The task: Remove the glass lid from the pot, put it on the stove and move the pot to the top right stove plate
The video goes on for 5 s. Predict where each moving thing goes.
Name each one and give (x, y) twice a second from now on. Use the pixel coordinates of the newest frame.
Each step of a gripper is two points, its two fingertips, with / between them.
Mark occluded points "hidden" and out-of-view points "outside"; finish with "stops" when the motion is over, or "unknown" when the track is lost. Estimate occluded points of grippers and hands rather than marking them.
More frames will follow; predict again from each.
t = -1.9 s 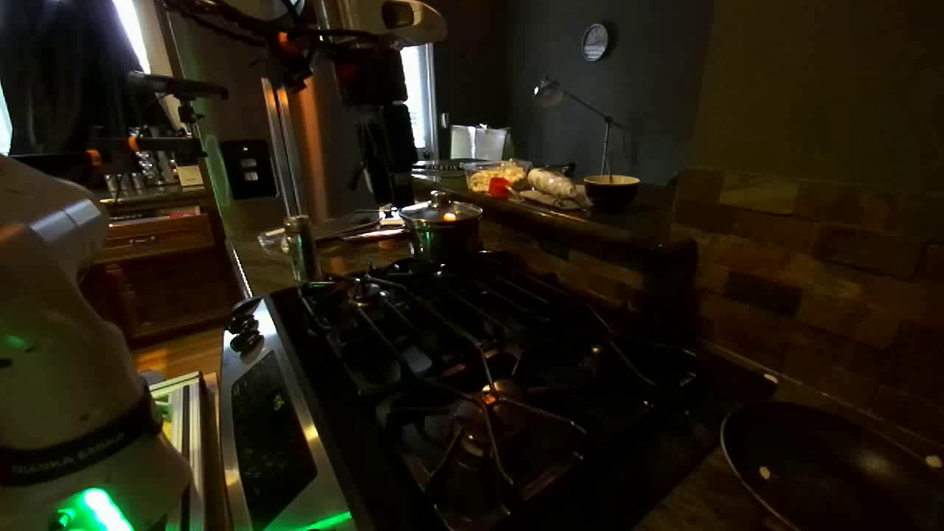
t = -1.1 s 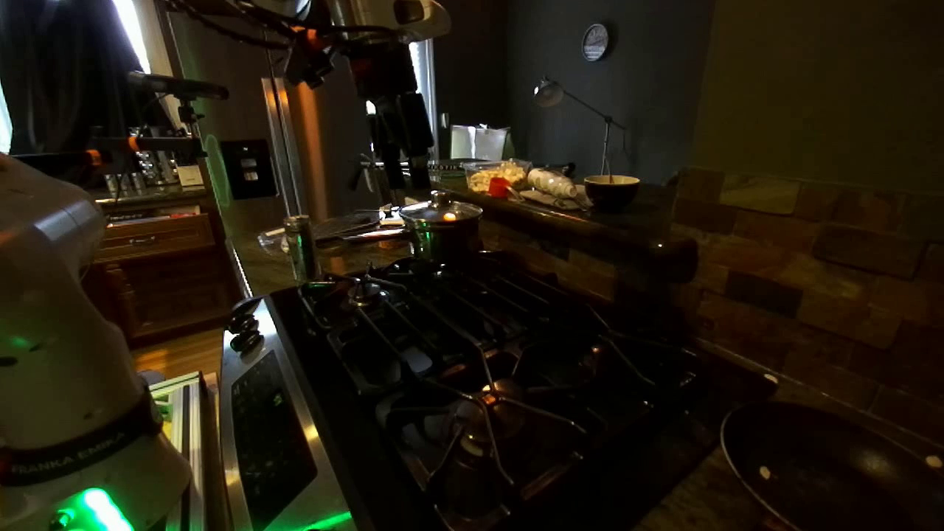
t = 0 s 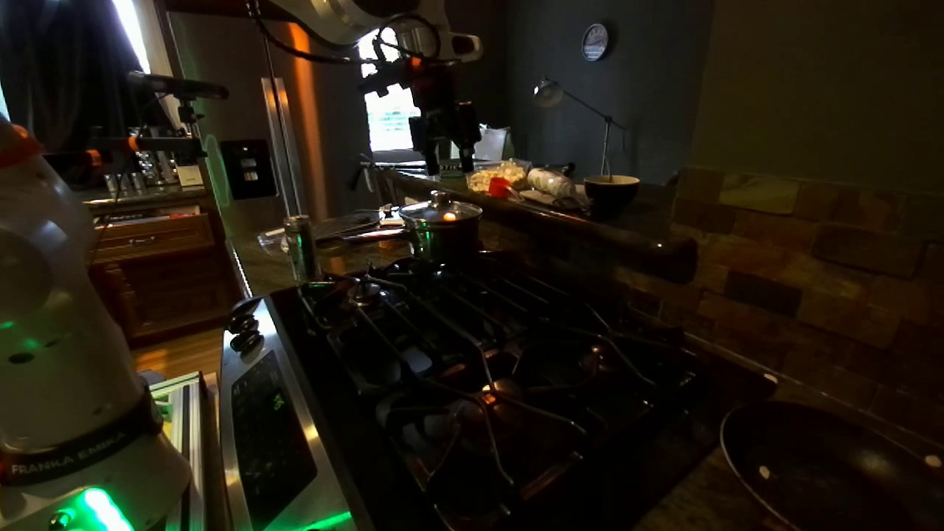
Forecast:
glass lid: (441, 209) (441, 209) (441, 209) (441, 209) (441, 209) (441, 209) (441, 209) (443, 208) (451, 191) (443, 184) (452, 188)
gripper: (469, 172)/(437, 175) (460, 164)/(427, 165) (464, 179)/(432, 178) (464, 182)/(435, 180) (460, 190)/(436, 187) (454, 197)/(435, 194) (451, 198)/(439, 197) (452, 196)/(441, 195) (468, 174)/(457, 172) (447, 170)/(434, 170) (460, 170)/(449, 168)

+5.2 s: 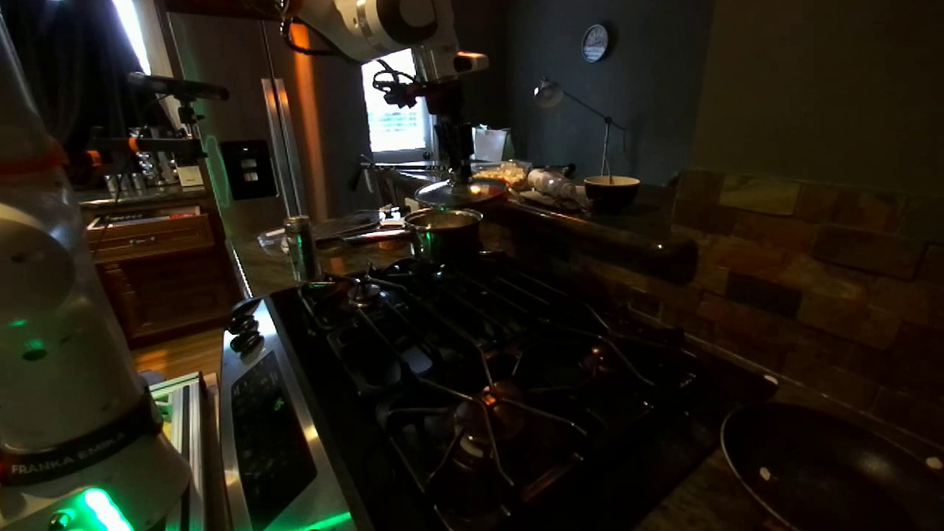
glass lid: (462, 190) (456, 220) (450, 249) (427, 264) (419, 269) (415, 271) stops
gripper: (468, 175)/(459, 173) (476, 201)/(474, 194) (452, 237)/(454, 229) (426, 254)/(431, 246) (415, 256)/(420, 248) (408, 259)/(413, 252) (414, 262)/(418, 255) (415, 265)/(419, 258) (422, 242)/(426, 231) (447, 213)/(445, 202) (461, 227)/(454, 217)

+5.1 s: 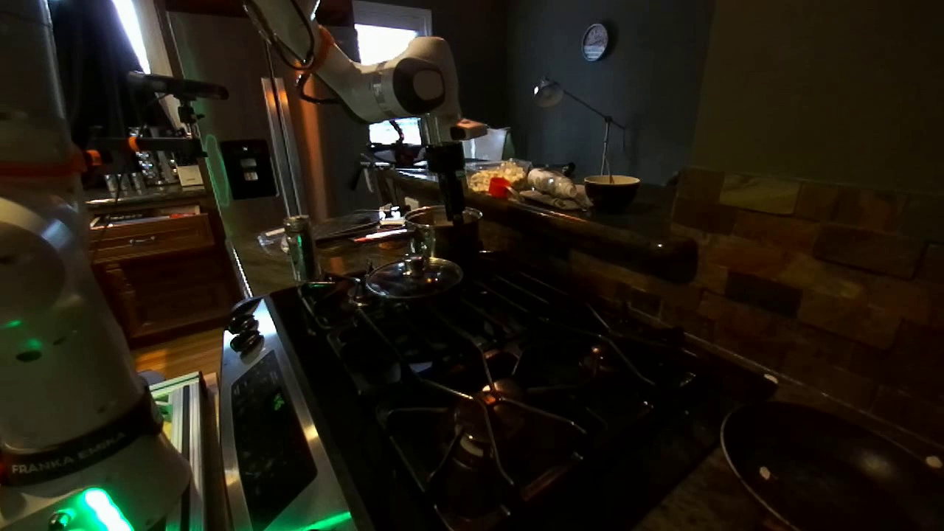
steel pot with long handle: (438, 235) (437, 233) (433, 226) (429, 217) (424, 203) (437, 205) (443, 218) (442, 241) (476, 254) (510, 272) (546, 285)
gripper: (461, 229)/(453, 220) (454, 240)/(449, 237) (453, 239)/(452, 238) (453, 224)/(451, 224) (445, 199)/(444, 198) (455, 205)/(455, 205) (445, 237)/(445, 236) (428, 257)/(429, 256) (455, 270)/(458, 269) (462, 285)/(465, 284) (509, 300)/(512, 298)

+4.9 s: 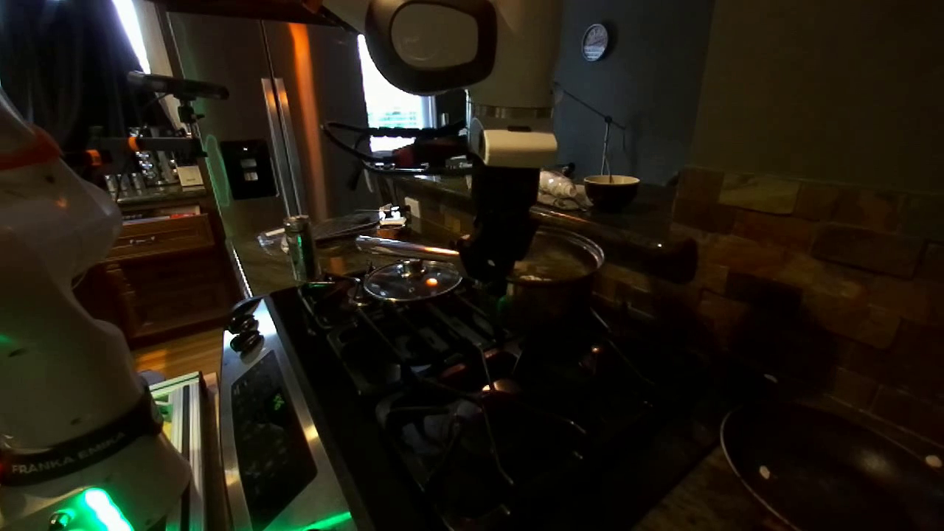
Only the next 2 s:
steel pot with long handle: (537, 282) (569, 294) (585, 294) (590, 300) (590, 307)
gripper: (494, 298)/(497, 296) (528, 311)/(531, 309) (544, 309)/(547, 307) (551, 315)/(554, 313) (551, 321)/(556, 318)

